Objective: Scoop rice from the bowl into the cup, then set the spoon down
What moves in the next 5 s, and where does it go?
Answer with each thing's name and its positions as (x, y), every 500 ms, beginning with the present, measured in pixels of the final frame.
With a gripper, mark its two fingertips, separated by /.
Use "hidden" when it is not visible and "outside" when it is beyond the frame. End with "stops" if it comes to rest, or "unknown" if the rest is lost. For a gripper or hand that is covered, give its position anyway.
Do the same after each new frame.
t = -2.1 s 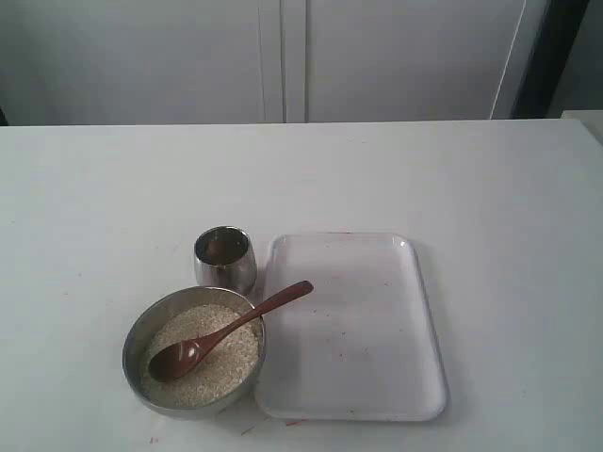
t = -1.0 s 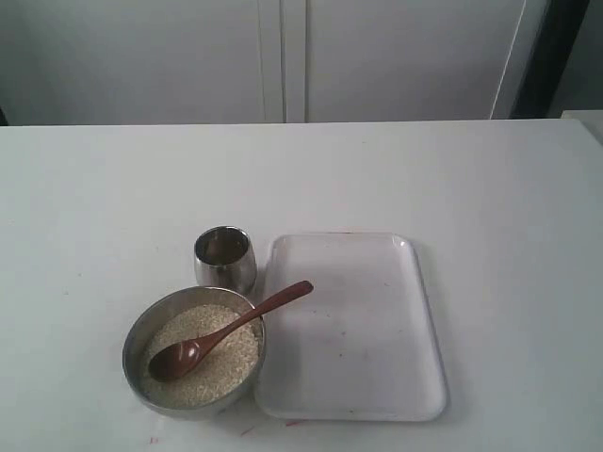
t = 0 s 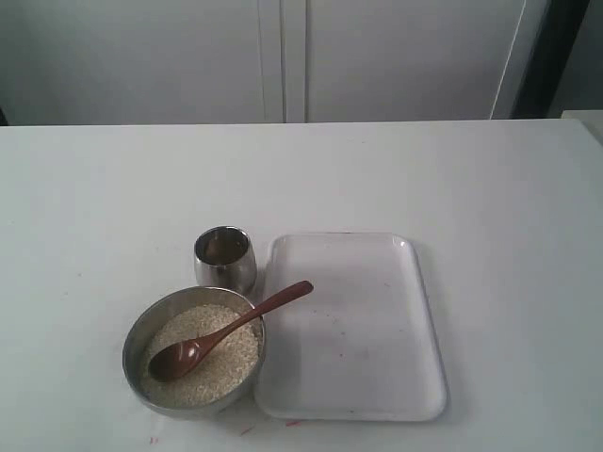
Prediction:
robot's right gripper: outside outside (459, 88)/(460, 88) (499, 6)/(499, 6) outside outside (561, 8)/(561, 8) (371, 135)/(371, 135) (260, 281)/(260, 281) (260, 303)/(261, 284) (277, 324)/(264, 279)

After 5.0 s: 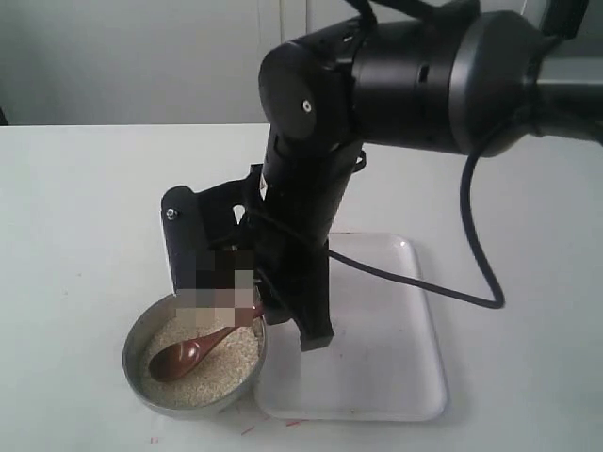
brown wooden spoon: (231, 331) (231, 331) (234, 338) (237, 344) hidden hidden (265, 302) (264, 289) (271, 285) (278, 294) (271, 317)
robot's right gripper: (277, 324)/(264, 279) (289, 331)/(274, 291) (285, 330)/(272, 296) (299, 338)/(292, 322) (300, 248)/(305, 227) (299, 331)/(304, 307) (321, 298)/(315, 278) (306, 281)/(297, 265) (317, 271)/(309, 255) (324, 286)/(317, 269) (323, 304)/(316, 286)

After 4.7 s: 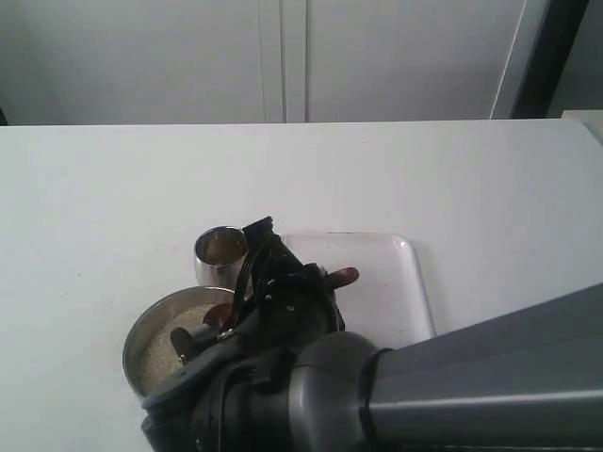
brown wooden spoon: (281, 300) (264, 328) (250, 353) (243, 351) (241, 329) (252, 291) (274, 195) (272, 197) (276, 218) (283, 223) (289, 218)
robot's right gripper: (327, 295)/(319, 277) (312, 322)/(306, 303) (288, 345)/(285, 324) (297, 371)/(300, 350) (291, 368)/(295, 347) (285, 331)/(297, 312) (311, 231)/(325, 218) (299, 233)/(312, 220) (315, 252)/(322, 237) (320, 248)/(324, 232) (340, 218)/(341, 202)

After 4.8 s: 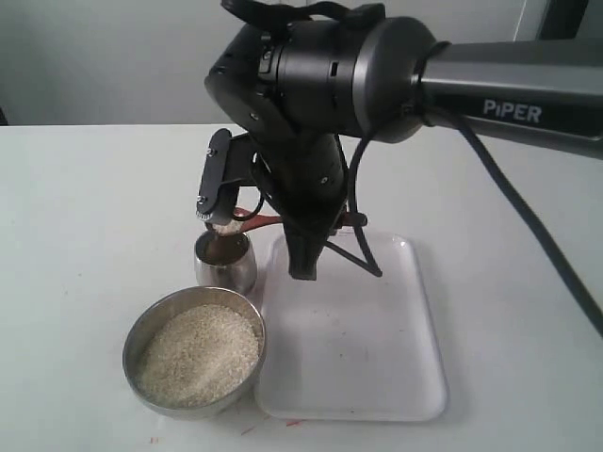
brown wooden spoon: (286, 221) (294, 214) (295, 205) (289, 195) (286, 190) (287, 186) hidden hidden hidden hidden hidden
robot's right gripper: (330, 234)/(332, 218) (342, 215)/(342, 199) (341, 205)/(338, 189) (320, 197)/(314, 182) (318, 176)/(311, 161) (328, 180)/(322, 164) (327, 177)/(320, 161) (320, 176)/(313, 160) stops

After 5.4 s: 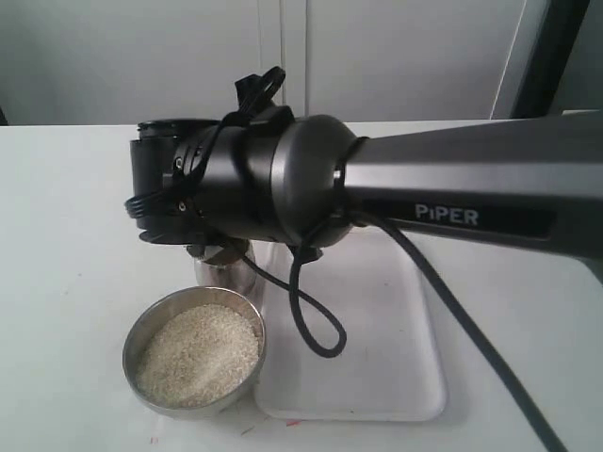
brown wooden spoon: hidden hidden (317, 166) (376, 253) (366, 275) (347, 285) (337, 305) (331, 312) (331, 318) (332, 324) (333, 325)
robot's right gripper: (315, 180)/(310, 163) (318, 156)/(321, 137) (357, 155)/(376, 143) (386, 304)/(409, 299) (361, 315)/(384, 312) (350, 330)/(369, 329) (340, 343)/(358, 342) (327, 349)/(344, 349) (329, 348)/(346, 347) (326, 350)/(355, 349) (331, 345)/(378, 342)

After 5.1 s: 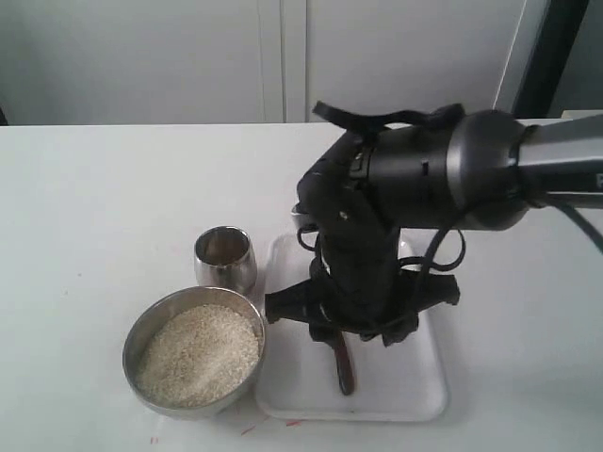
robot's right gripper: (337, 343)/(386, 338) (373, 323)/(430, 309) (450, 294)/(467, 288) (442, 66)/(458, 64) (540, 84)/(552, 88) outside outside outside outside outside outside

